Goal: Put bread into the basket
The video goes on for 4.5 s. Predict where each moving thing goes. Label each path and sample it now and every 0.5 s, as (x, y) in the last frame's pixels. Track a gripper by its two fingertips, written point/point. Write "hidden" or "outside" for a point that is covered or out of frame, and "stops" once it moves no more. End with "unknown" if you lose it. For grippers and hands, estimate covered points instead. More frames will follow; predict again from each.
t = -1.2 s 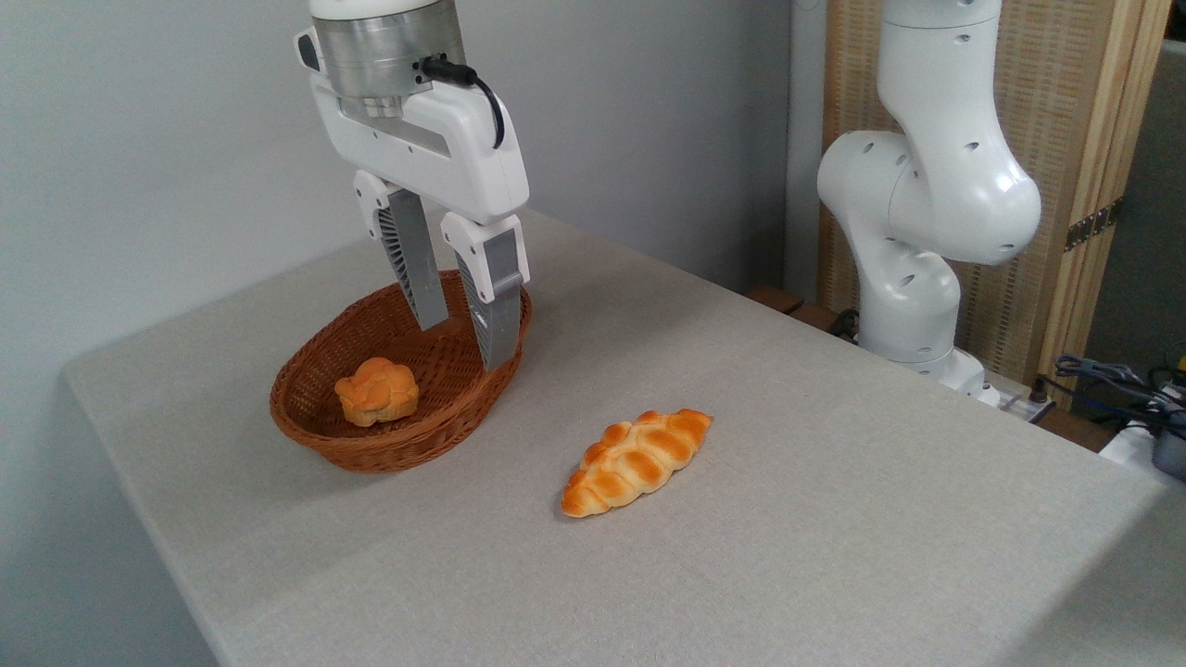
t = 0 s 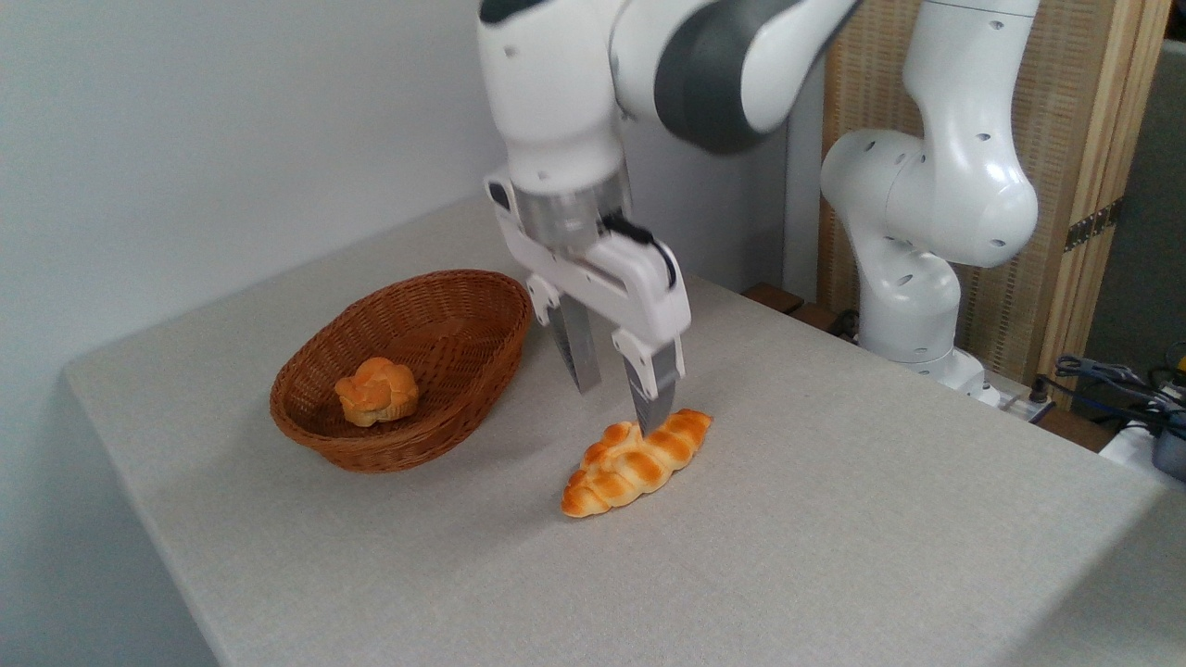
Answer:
long braided bread: (636, 461) (636, 461) (637, 461) (637, 461) (585, 414) (463, 334) (394, 315) (399, 315) (387, 326) (379, 336)
robot gripper: (587, 387)/(650, 432) (597, 406)/(651, 445) (606, 424)/(652, 458) (615, 443)/(652, 471) (572, 399)/(593, 416) (455, 317)/(471, 335) (389, 299)/(402, 320) (393, 300)/(407, 322) (388, 290)/(413, 322) (404, 288)/(454, 329)

